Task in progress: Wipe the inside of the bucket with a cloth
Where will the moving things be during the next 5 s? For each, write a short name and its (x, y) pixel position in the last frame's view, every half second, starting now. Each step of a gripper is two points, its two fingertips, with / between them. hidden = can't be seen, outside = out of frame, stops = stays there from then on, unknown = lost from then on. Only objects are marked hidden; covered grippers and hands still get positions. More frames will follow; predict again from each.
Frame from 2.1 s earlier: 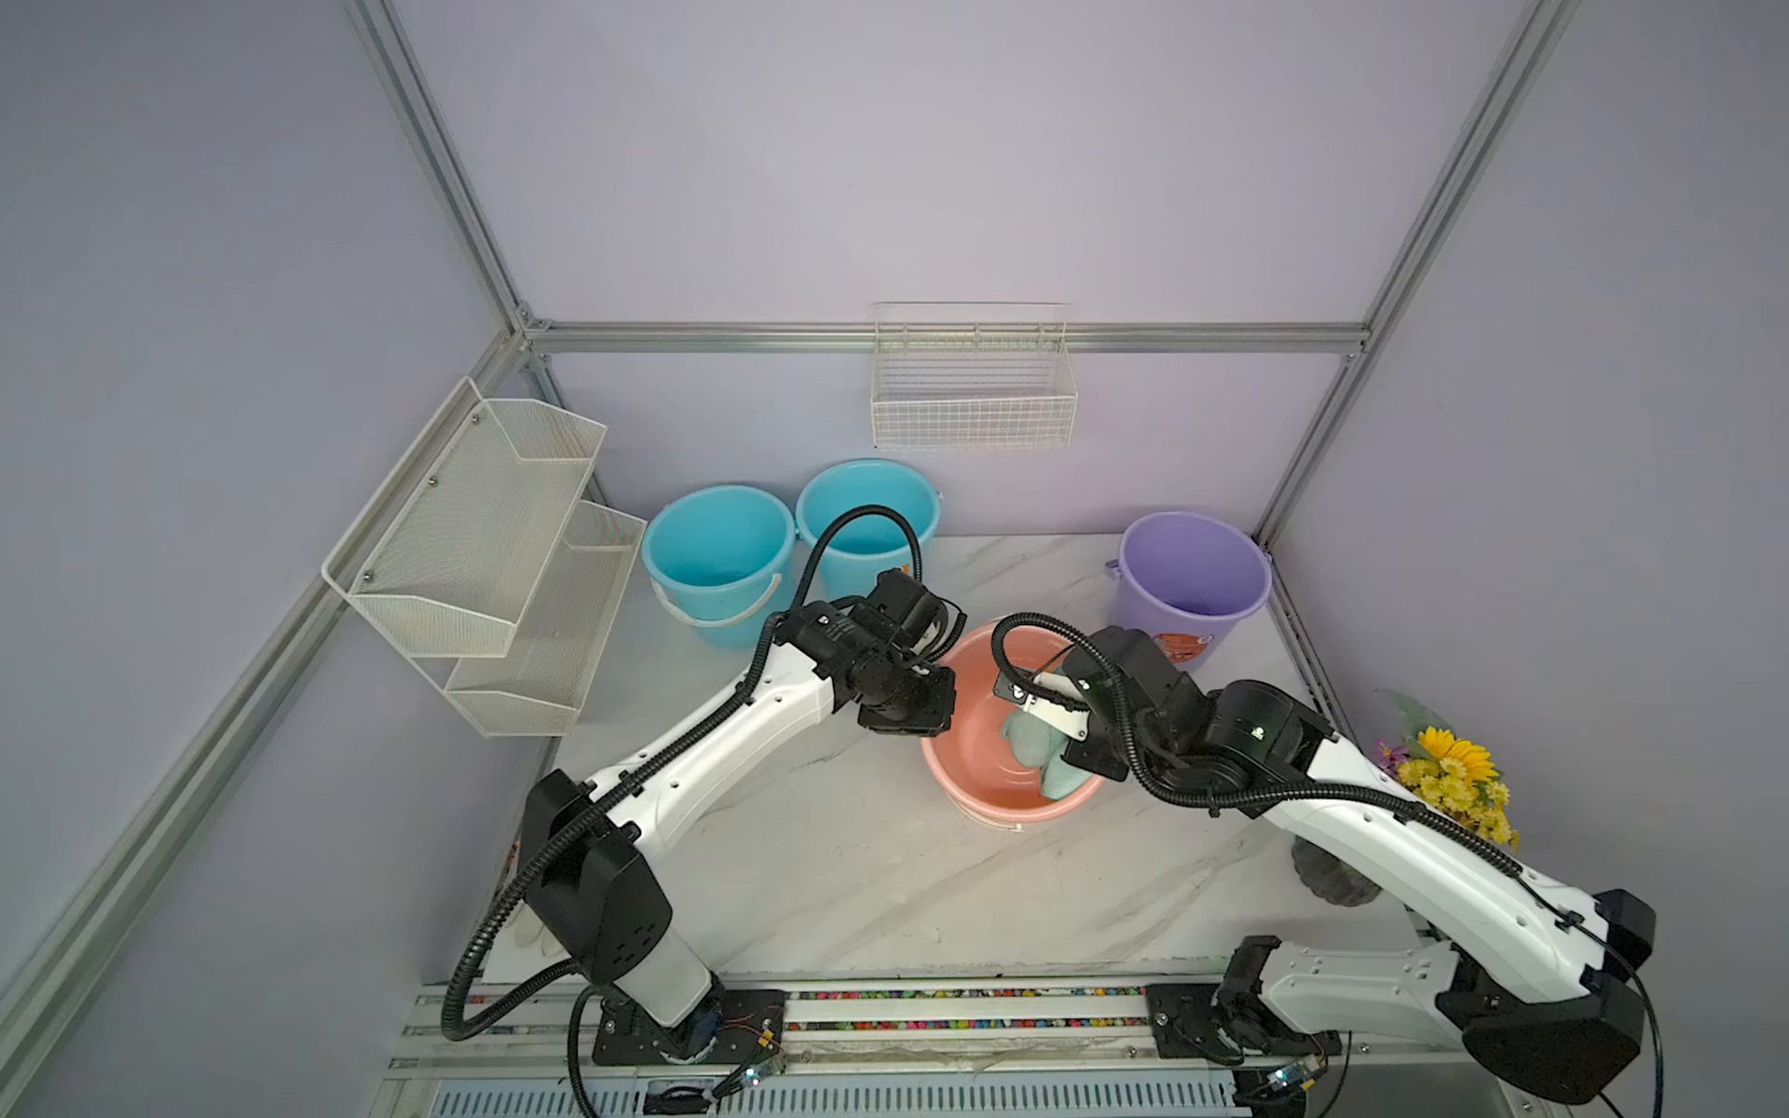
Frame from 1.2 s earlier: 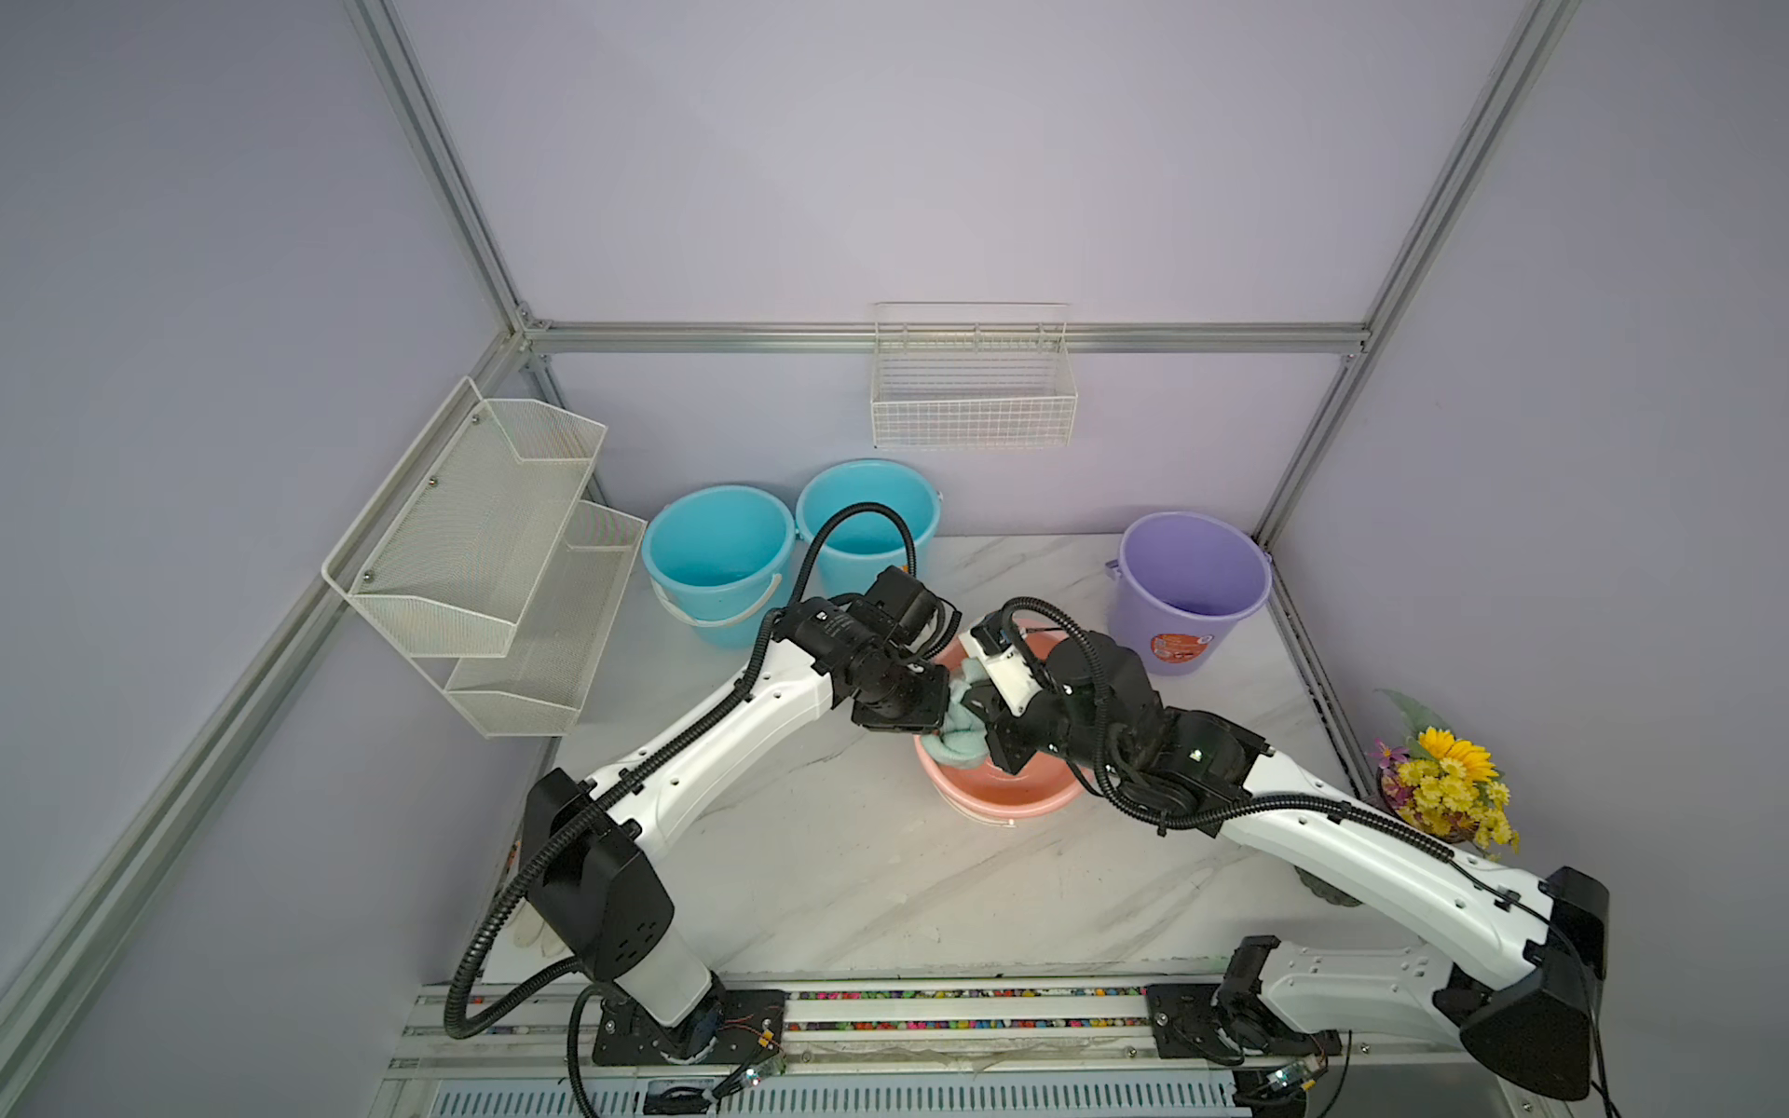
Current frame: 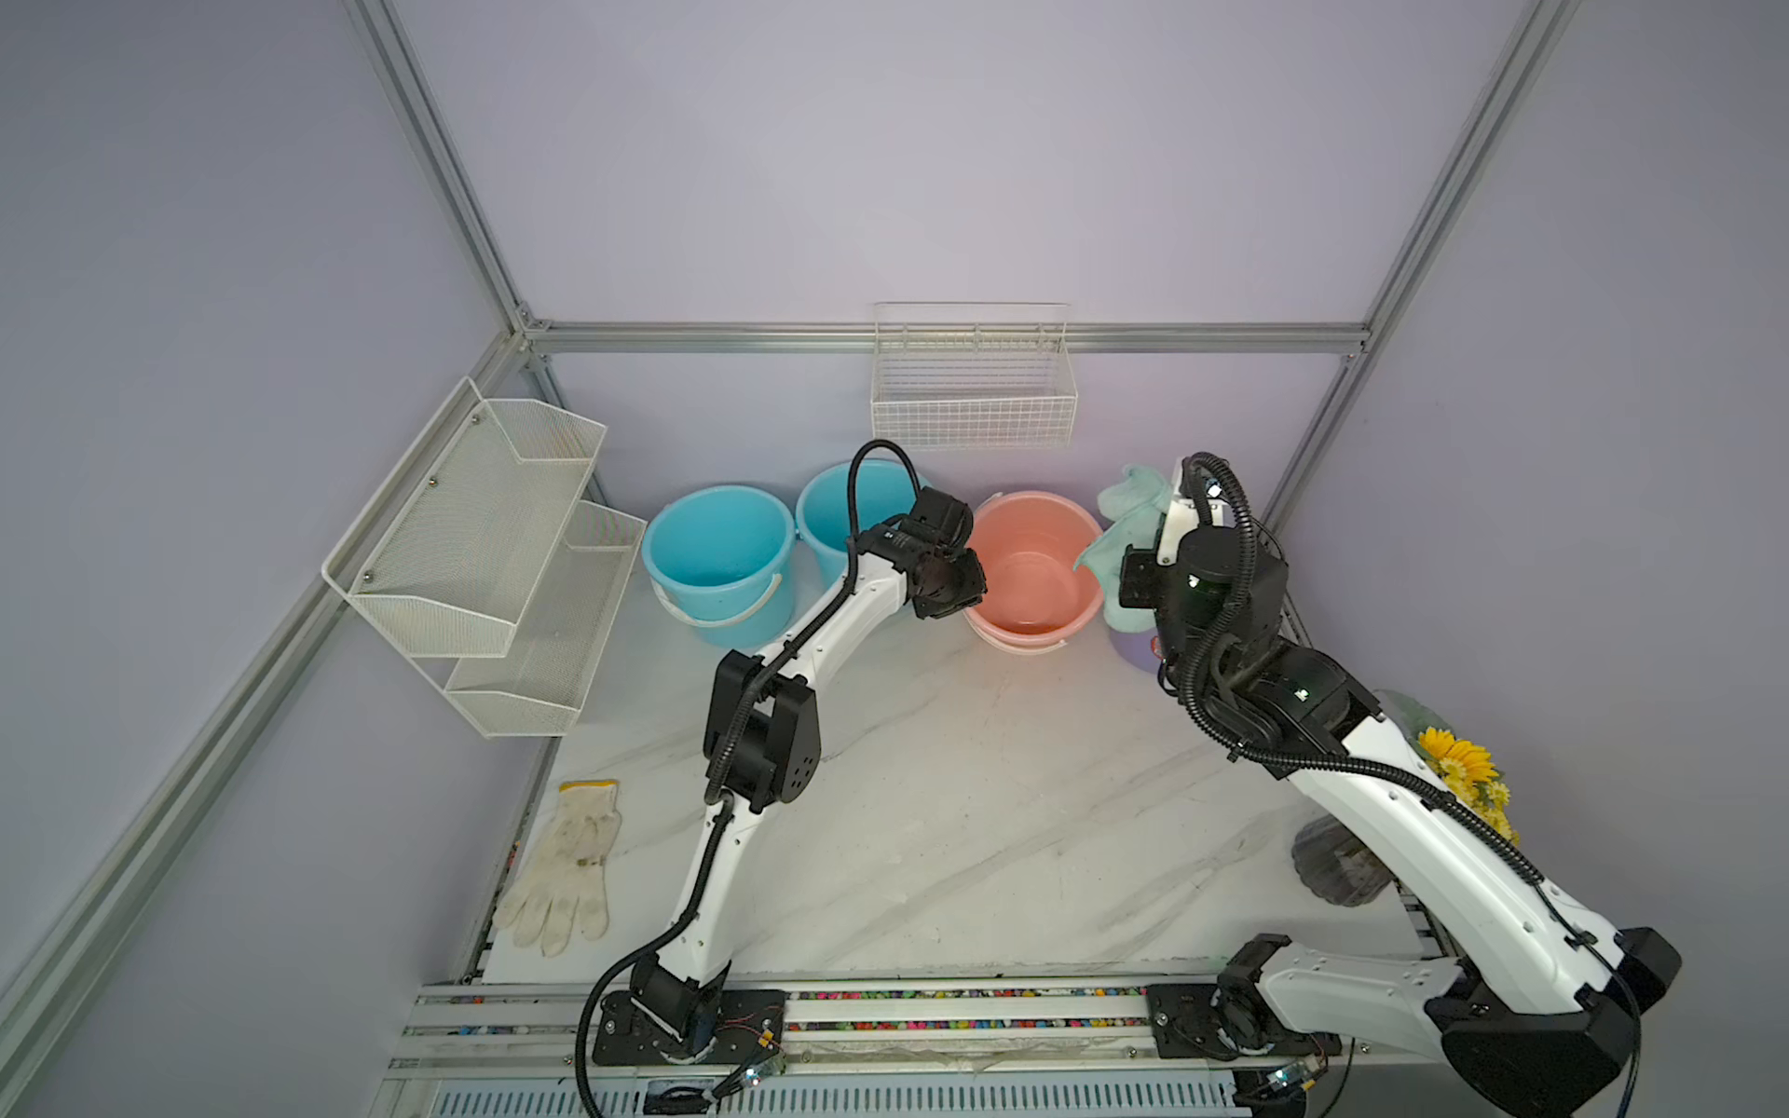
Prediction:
purple bucket: (1185, 590) (1185, 590) (1185, 590) (1185, 590) (1185, 590) (1185, 590) (1185, 590) (1185, 590) (1185, 590) (1161, 617) (1111, 653)
mint green cloth: (1129, 539) (1132, 545) (1140, 559) (1077, 624) (1025, 668) (1005, 689) (968, 677) (896, 665) (868, 685) (869, 679) (883, 663)
robot's left gripper: (968, 600)/(982, 594) (973, 566)/(997, 555) (979, 543)/(1006, 528) (993, 574)/(1031, 566) (983, 589)/(1031, 609) (1022, 653)/(1034, 665) (977, 653)/(979, 654) (902, 640)/(905, 642) (867, 664)/(871, 666) (869, 649)/(872, 651) (885, 640)/(888, 641)
robot's right gripper: (1164, 518)/(1168, 518) (1165, 520)/(1169, 520) (1175, 533)/(1179, 533) (1098, 589)/(1102, 588) (1030, 630)/(1032, 628) (1015, 629)/(1017, 628) (1101, 556)/(1129, 559) (1242, 584)/(1276, 615) (1241, 602)/(1255, 615) (1271, 629)/(1279, 635) (1217, 649)/(1226, 654)

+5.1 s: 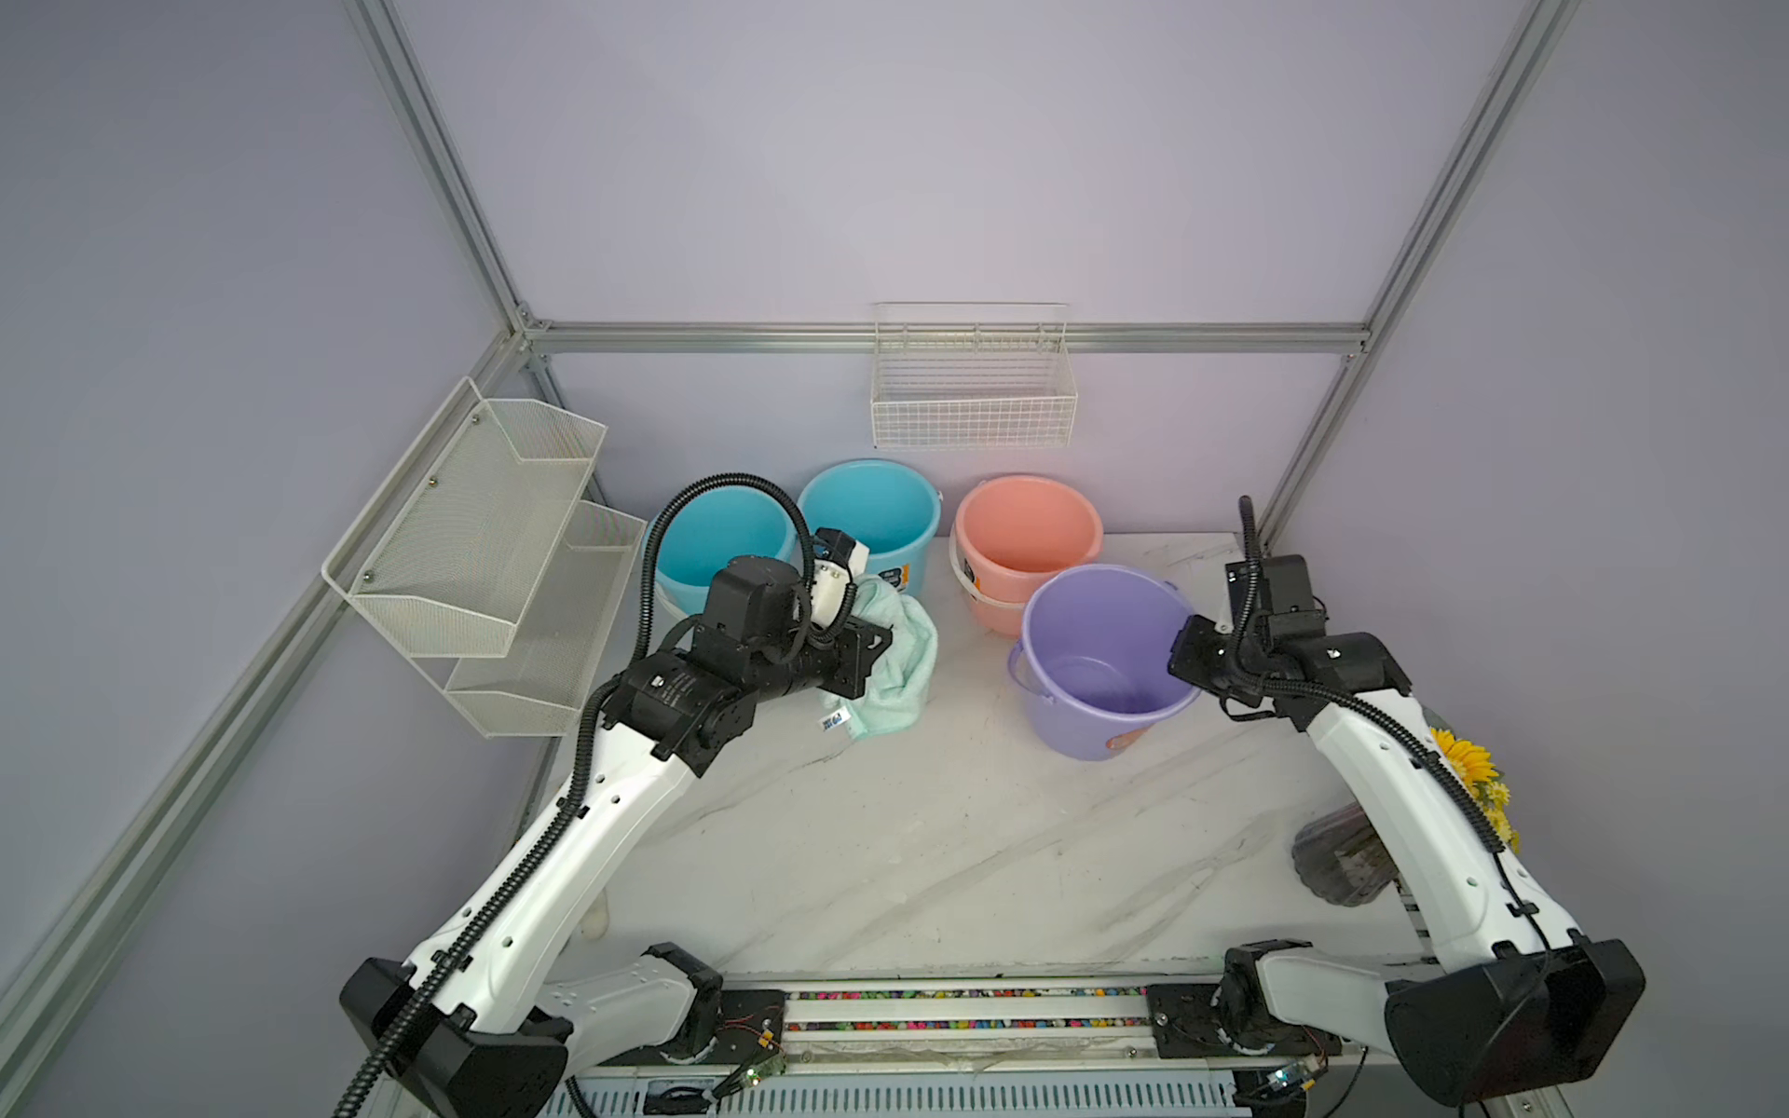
purple bucket: (1101, 660) (964, 749) (917, 760) (914, 737) (922, 751) (912, 718) (923, 718) (934, 719) (937, 704) stops
mint green cloth: (886, 660) (886, 648) (911, 665) (922, 720) (941, 750) (937, 744) hidden hidden (910, 749) (936, 745) (952, 746)
robot's left gripper: (885, 635)/(889, 636) (886, 621)/(890, 621) (914, 639)/(918, 640) (920, 717)/(924, 717) (957, 725)/(961, 725) (959, 749)/(962, 750) (971, 751)/(974, 753) (913, 769)/(916, 772) (898, 719)/(902, 720) (960, 720)/(964, 721) (990, 759)/(993, 760)
robot's right gripper: (1178, 656)/(1187, 660) (1032, 715)/(1041, 715) (984, 713)/(993, 712) (978, 693)/(987, 691) (980, 709)/(990, 707) (979, 684)/(989, 684) (989, 681)/(998, 681) (999, 687)/(1009, 686) (1004, 677)/(1014, 678) (1008, 692)/(1017, 694) (1017, 695)/(1026, 696)

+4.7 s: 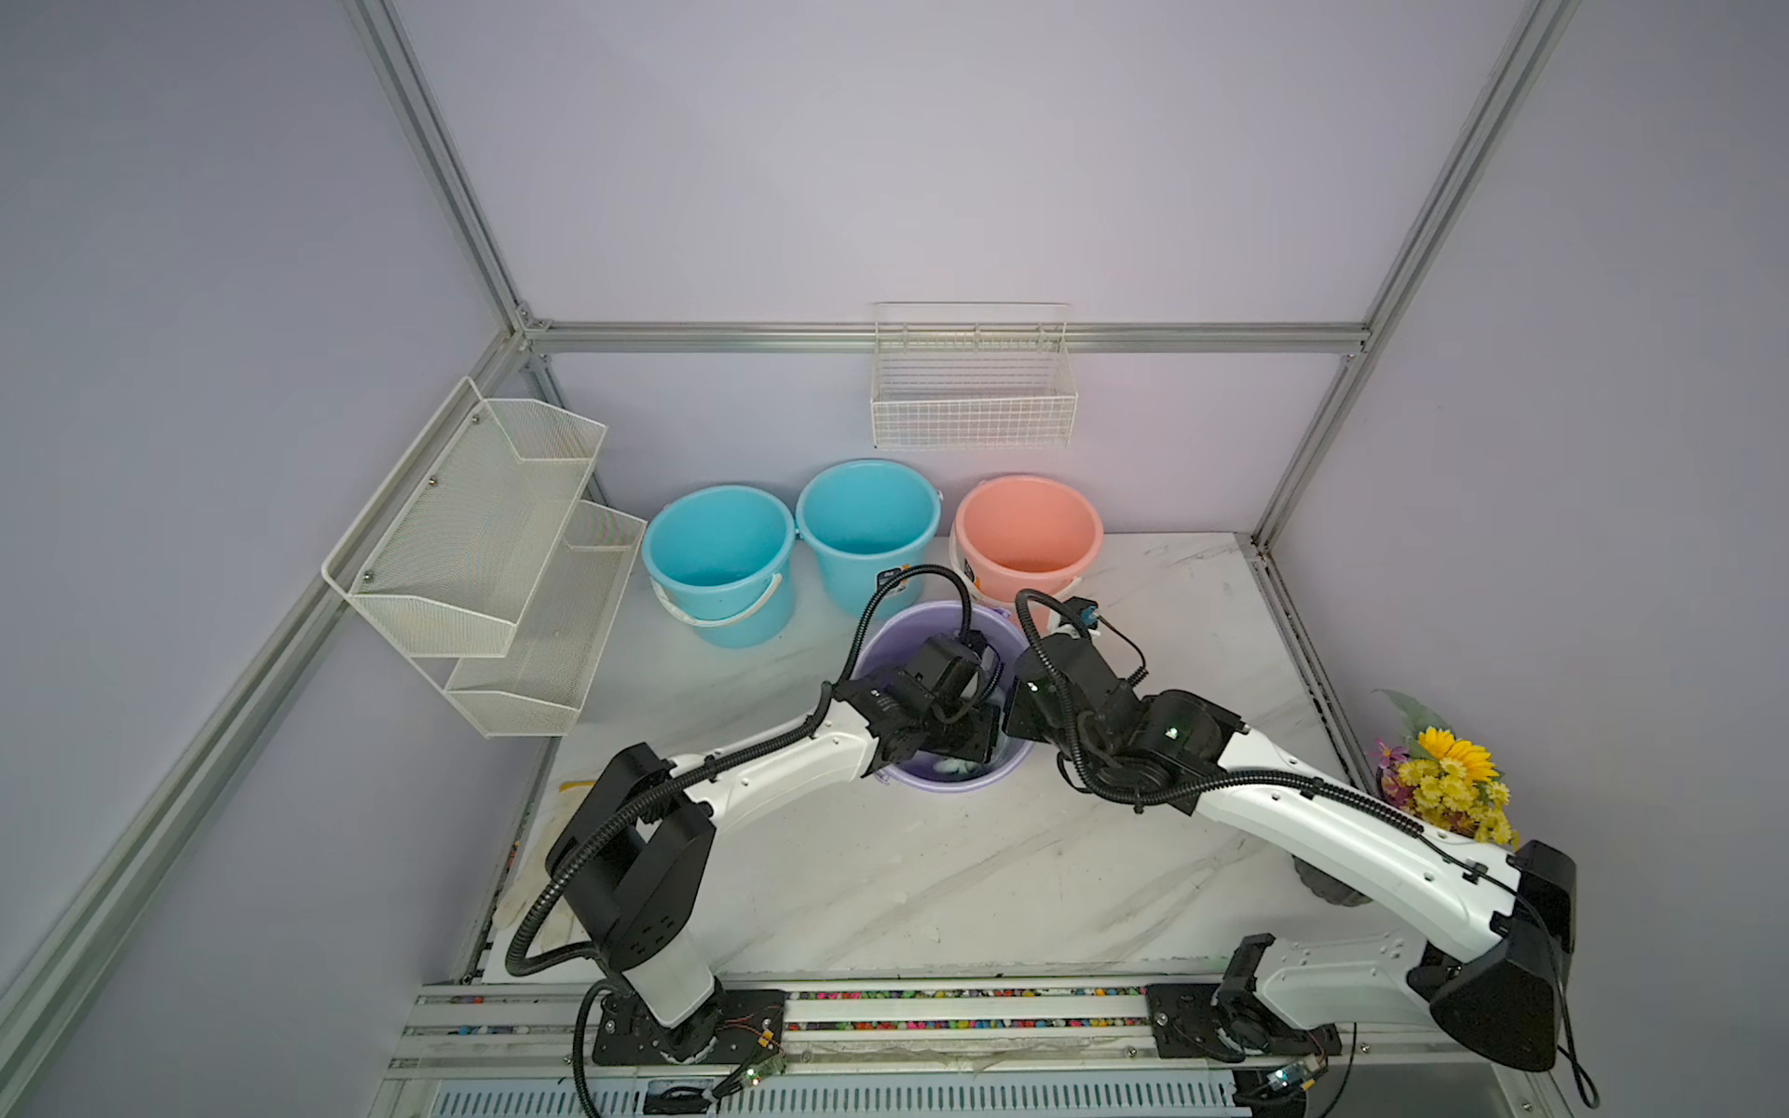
mint green cloth: (953, 746) (951, 746) (936, 729) (932, 719) (961, 728) (952, 734) (921, 722) hidden hidden (950, 749) (913, 727)
robot's left gripper: (990, 732)/(993, 733) (951, 769)/(954, 771) (891, 729)/(894, 732) (912, 691)/(916, 693) (989, 739)/(993, 739) (936, 763)/(939, 765) (886, 714)/(889, 716) (931, 712)/(935, 713) (1000, 754)/(1003, 755) (936, 779)/(939, 781) (893, 712)/(897, 714)

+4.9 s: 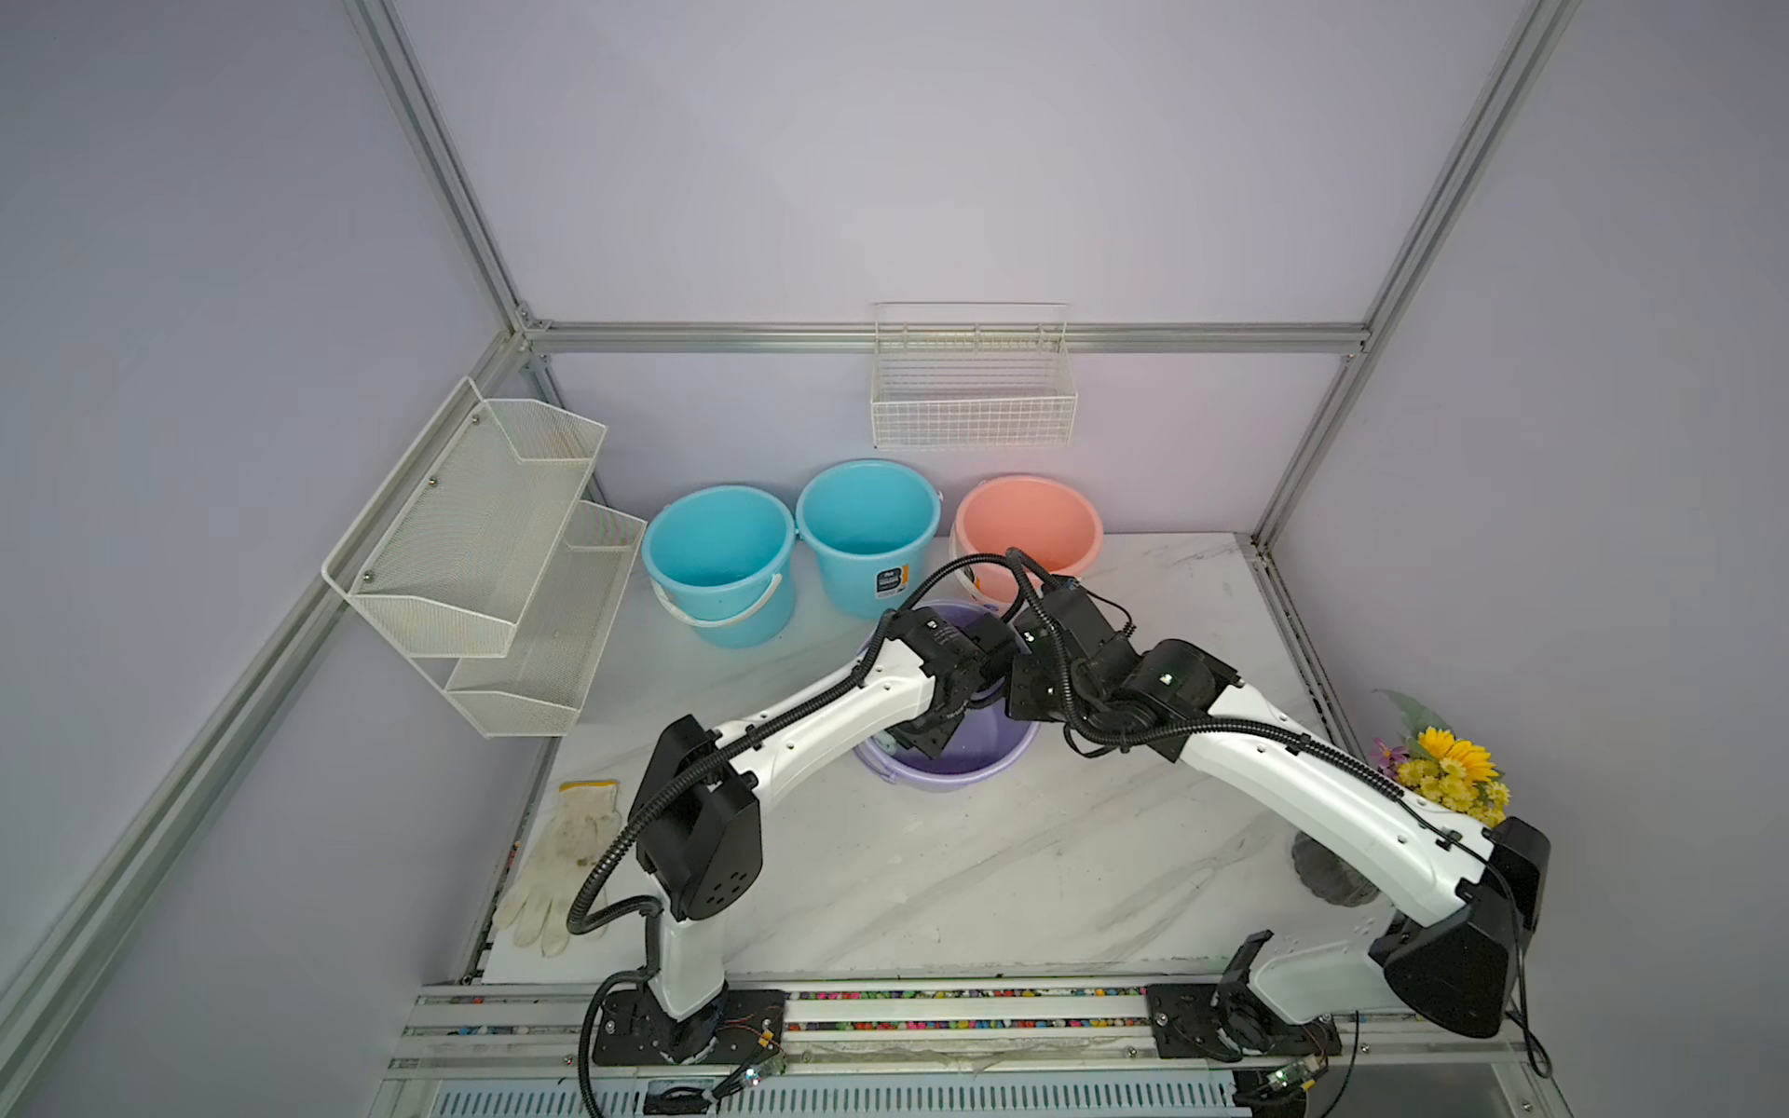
mint green cloth: (906, 729) (942, 720) (964, 731) (935, 739) hidden hidden hidden hidden (964, 730) (973, 735) (978, 744)
robot's left gripper: (892, 723)/(895, 725) (940, 702)/(944, 703) (1002, 754)/(1006, 755) (907, 766)/(910, 768) (879, 680)/(882, 682) (965, 707)/(969, 709) (1013, 755)/(1016, 756) (1005, 754)/(1008, 756) (974, 720)/(977, 721) (1009, 740)/(1011, 740) (1003, 773)/(1006, 773)

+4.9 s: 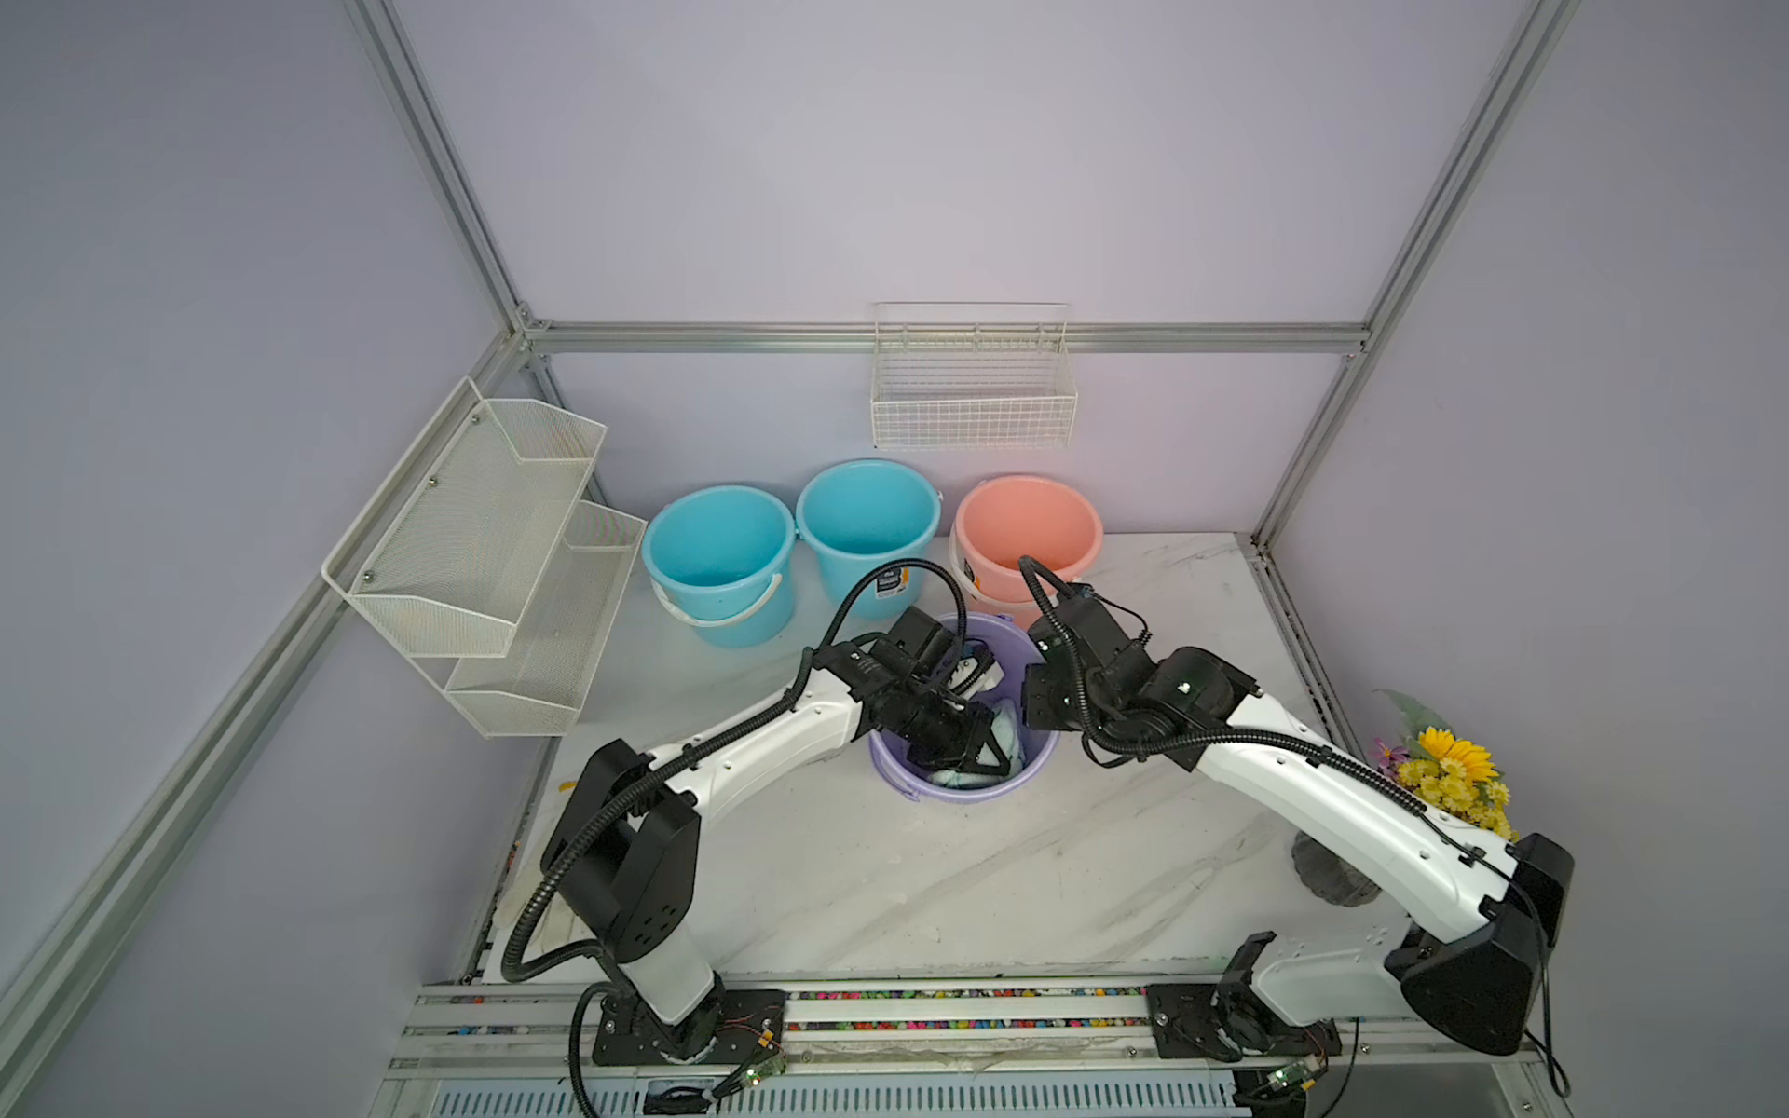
mint green cloth: (978, 743) (978, 747) (966, 754) (934, 766) (918, 760) (902, 754) (895, 750) (920, 755) (919, 750) (898, 718) (900, 713)
robot's left gripper: (1004, 771)/(1007, 771) (1007, 779)/(1010, 779) (1003, 773)/(1006, 774) (962, 791)/(965, 793) (955, 787)/(959, 789) (924, 768)/(928, 770) (910, 764)/(914, 766) (941, 771)/(944, 773) (931, 755)/(934, 757) (904, 695)/(908, 697) (906, 690)/(909, 692)

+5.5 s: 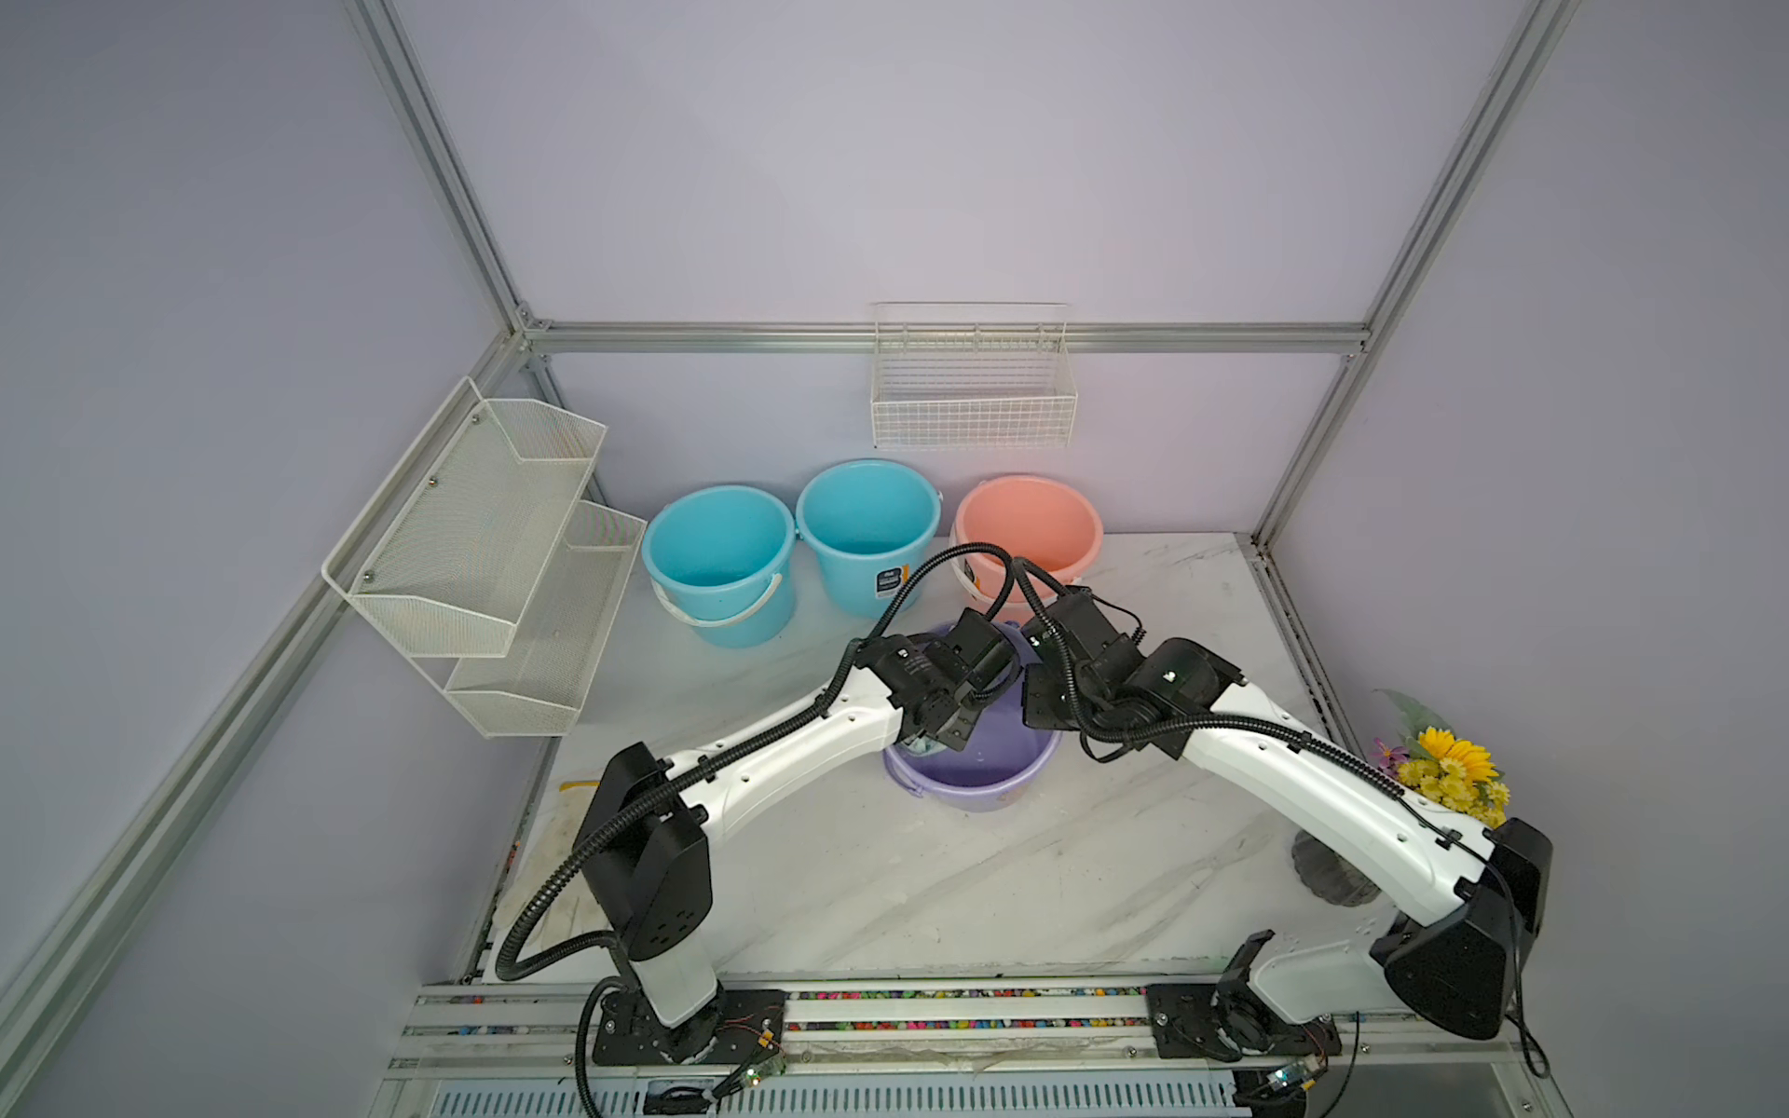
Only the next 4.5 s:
purple bucket: (967, 716) (963, 707) (959, 698) (955, 693) (954, 691) (953, 687) (954, 681) (960, 690) (964, 698) (952, 709)
mint green cloth: (928, 727) (931, 712) (934, 697) (941, 690) (952, 695) (962, 706) (971, 724) (981, 730) (982, 736) (934, 751)
robot's left gripper: (933, 706)/(937, 708) (945, 717)/(949, 719) (931, 636)/(935, 637) (940, 688)/(944, 689) (955, 705)/(959, 705) (1002, 650)/(1006, 650) (999, 704)/(1003, 704) (1023, 732)/(1027, 732) (1038, 745)/(1041, 746) (960, 776)/(964, 778)

